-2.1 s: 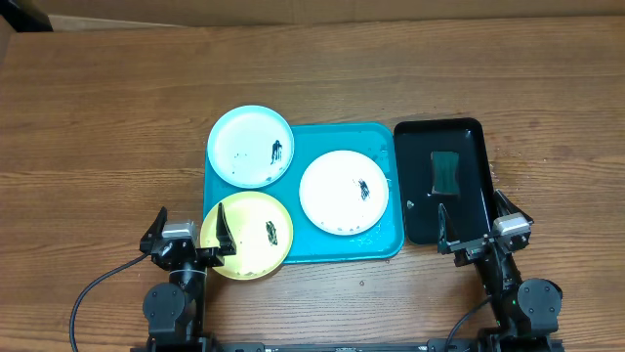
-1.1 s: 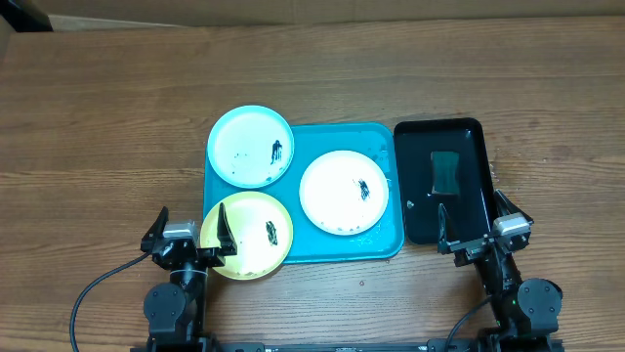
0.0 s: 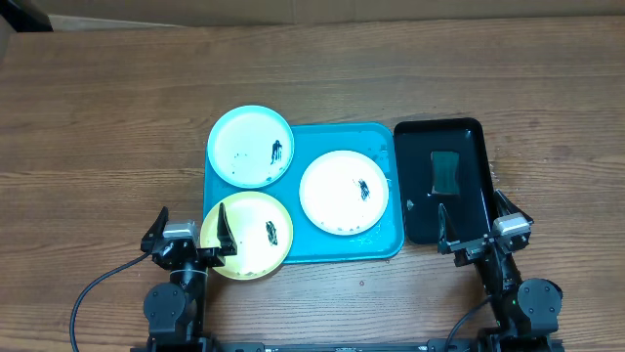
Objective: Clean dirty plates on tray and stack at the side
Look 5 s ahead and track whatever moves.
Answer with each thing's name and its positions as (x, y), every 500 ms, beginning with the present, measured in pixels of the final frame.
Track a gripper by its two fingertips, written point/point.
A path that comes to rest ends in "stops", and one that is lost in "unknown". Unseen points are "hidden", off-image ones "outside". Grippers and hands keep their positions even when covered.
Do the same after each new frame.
robot's left gripper: (168, 209)/(220, 205) (168, 209)/(220, 205) (174, 209)/(225, 206) (168, 195)/(223, 193) (240, 169)/(252, 166) (292, 182)/(315, 179) (283, 186)/(303, 182) (287, 183)/(301, 181) (284, 190)/(301, 186) (292, 191)/(305, 188) (294, 194)/(305, 192)

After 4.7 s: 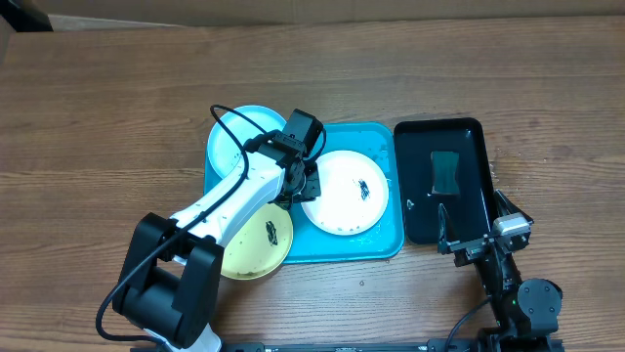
robot's right gripper: (442, 206)/(495, 193) (442, 206)/(495, 193) (442, 206)/(495, 193) (442, 206)/(495, 193) (443, 205)/(496, 191) (441, 209)/(492, 191) (462, 155)/(520, 149) (439, 162)/(472, 165) (436, 169)/(463, 172) (436, 169)/(461, 172) (437, 179)/(451, 180)

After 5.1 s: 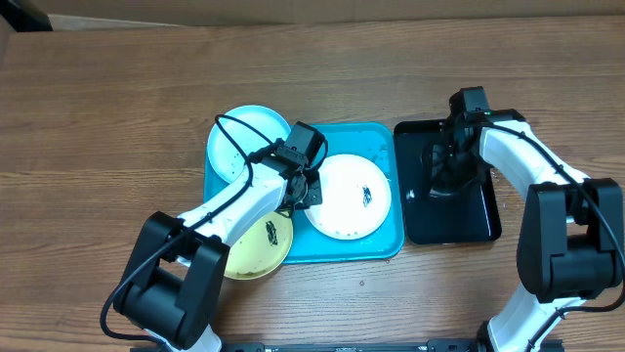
green sponge: (445, 175) (447, 167) (446, 174) (438, 179) (440, 172) (442, 166) (443, 160) (428, 163) (388, 174) (365, 184) (365, 189)
robot's right gripper: (439, 179)/(447, 180) (446, 172)/(447, 172) (445, 178)/(445, 178) (437, 185)/(438, 185) (437, 190)/(438, 190) (440, 170)/(441, 170) (445, 158)/(445, 158) (413, 161)/(413, 161) (360, 175)/(360, 175) (363, 183)/(363, 183) (365, 187)/(365, 187)

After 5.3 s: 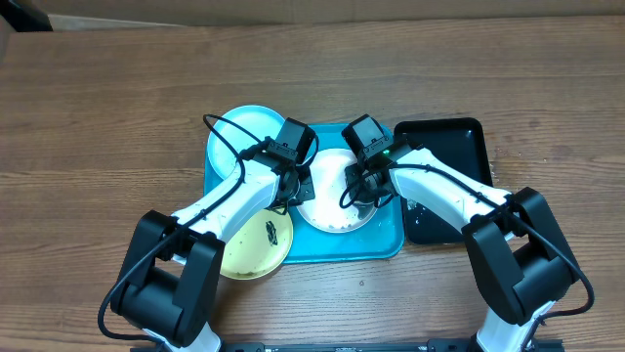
white plate: (339, 191) (335, 189) (331, 188) (331, 188) (333, 187) (333, 187) (334, 187) (334, 187) (334, 177) (334, 167) (334, 156)
green sponge: (365, 191) (350, 191) (335, 191) (356, 171) (426, 166) (443, 169) (445, 173) stops
robot's left gripper: (293, 195)/(293, 195) (292, 195)/(292, 195) (286, 194)/(286, 194) (286, 194)/(286, 194) (289, 192)/(289, 192) (287, 193)/(293, 192) (287, 193)/(294, 192) (287, 193)/(294, 192) (289, 193)/(292, 192) (290, 196)/(290, 196) (294, 149)/(294, 149)
robot's right gripper: (365, 187)/(365, 187) (360, 187)/(361, 187) (335, 193)/(335, 193) (340, 181)/(340, 181) (436, 165)/(436, 165) (434, 175)/(459, 178) (489, 122)/(535, 139) (504, 123)/(550, 143) stops

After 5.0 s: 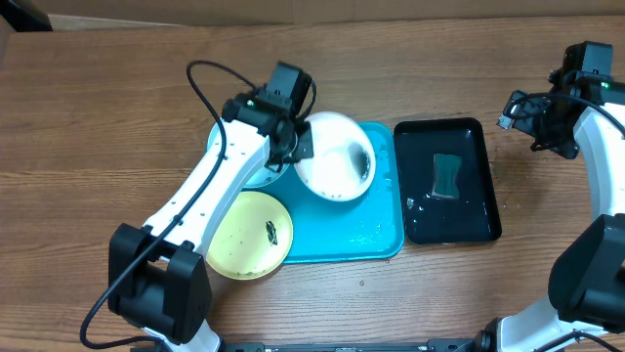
white plate: (334, 156) (388, 141) (425, 138) (440, 127) (443, 113) (437, 114) (396, 113) (270, 88) (157, 81) (107, 140) (119, 159)
robot's left gripper: (294, 149)/(294, 149) (352, 133)/(353, 133) (391, 130)/(392, 130) (417, 123)/(417, 123) (419, 108)/(419, 108) (416, 112)/(416, 112) (386, 113)/(386, 113) (302, 77)/(302, 77) (93, 115)/(93, 115) (75, 172)/(75, 172) (83, 194)/(98, 166)

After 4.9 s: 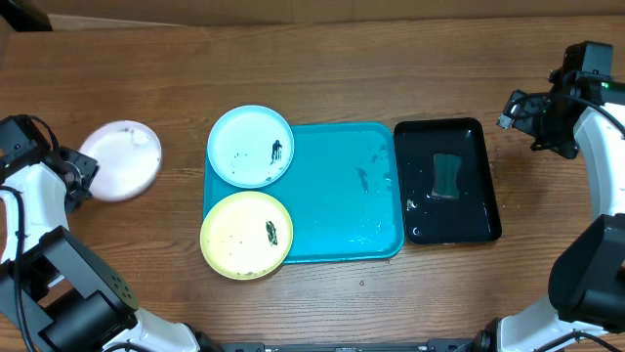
light blue plate: (250, 147) (250, 147) (250, 147) (250, 147) (250, 147) (250, 147) (250, 147) (256, 147) (273, 147) (294, 147) (315, 147)
robot's left gripper: (80, 191)/(89, 173) (134, 155)/(153, 131) (216, 158)/(240, 151) (215, 154)/(229, 149) (201, 160)/(215, 156) (203, 160)/(216, 157) (204, 161)/(216, 158) (213, 162)/(221, 160) (233, 163)/(238, 162) (277, 173)/(282, 173) (274, 151)/(288, 149)

